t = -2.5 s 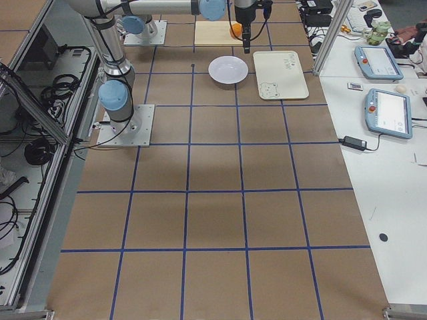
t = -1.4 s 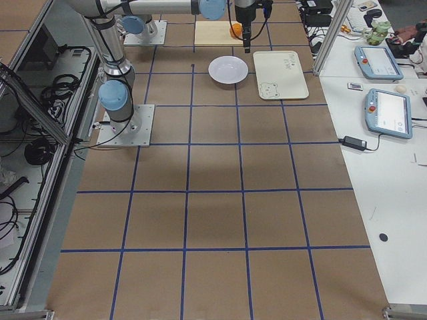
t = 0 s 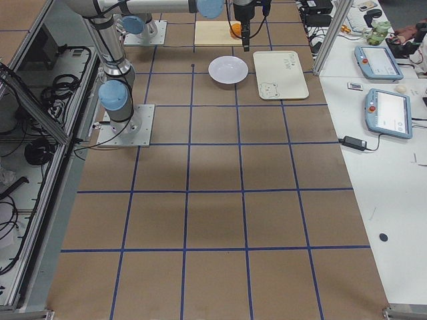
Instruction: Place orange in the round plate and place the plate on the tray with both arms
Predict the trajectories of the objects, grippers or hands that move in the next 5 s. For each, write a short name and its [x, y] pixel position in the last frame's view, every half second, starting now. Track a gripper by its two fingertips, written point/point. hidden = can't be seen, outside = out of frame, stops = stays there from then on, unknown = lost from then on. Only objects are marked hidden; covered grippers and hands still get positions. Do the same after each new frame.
orange: [236, 30] [236, 30] [236, 30] [236, 30] [236, 30] [236, 30] [236, 30] [235, 34] [234, 40] [233, 46] [230, 56]
robot's left gripper: outside outside outside outside/[233, 5] [243, 11]/[241, 21] [237, 17]/[237, 26] [233, 22]/[235, 31] [234, 25]/[236, 33] [236, 26]/[239, 33] [232, 39]/[237, 45] [224, 57]/[231, 64]

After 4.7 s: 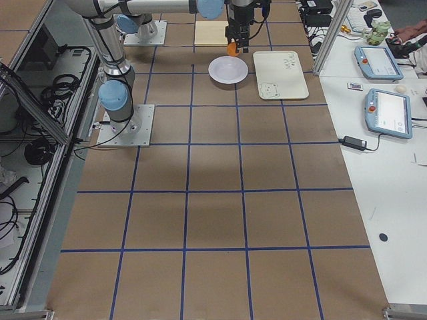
orange: [233, 49] [228, 60] [226, 68] [227, 69] [227, 69] [227, 69] hidden hidden hidden hidden hidden
robot's left gripper: [229, 46]/[236, 52] [221, 62]/[229, 68] [223, 57]/[230, 66] [232, 25]/[236, 34] outside/[228, 4] outside outside outside stops
robot's right gripper: [247, 39]/[246, 52] [246, 39]/[246, 52] [246, 39]/[246, 52] [246, 39]/[246, 52] [247, 41]/[246, 54] [240, 52]/[238, 66] [233, 65]/[231, 80] [229, 71]/[226, 86] [228, 73]/[225, 88] [228, 75]/[226, 86] [228, 79]/[228, 81]

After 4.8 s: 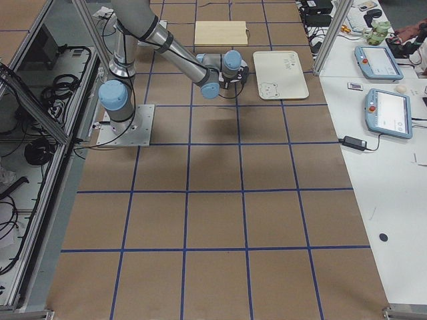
round white plate: [228, 69] [241, 66] [253, 63] [265, 60] [271, 65] [277, 70] [282, 73] stops
robot's right gripper: [228, 78]/[226, 83] [232, 77]/[232, 78] [245, 72]/[244, 73] [267, 69]/[266, 70] [286, 75]/[286, 76] [282, 78]/[281, 79] [281, 77]/[279, 82] [285, 72]/[280, 87] [273, 58]/[269, 72] [245, 37]/[244, 50] [235, 34]/[236, 47]

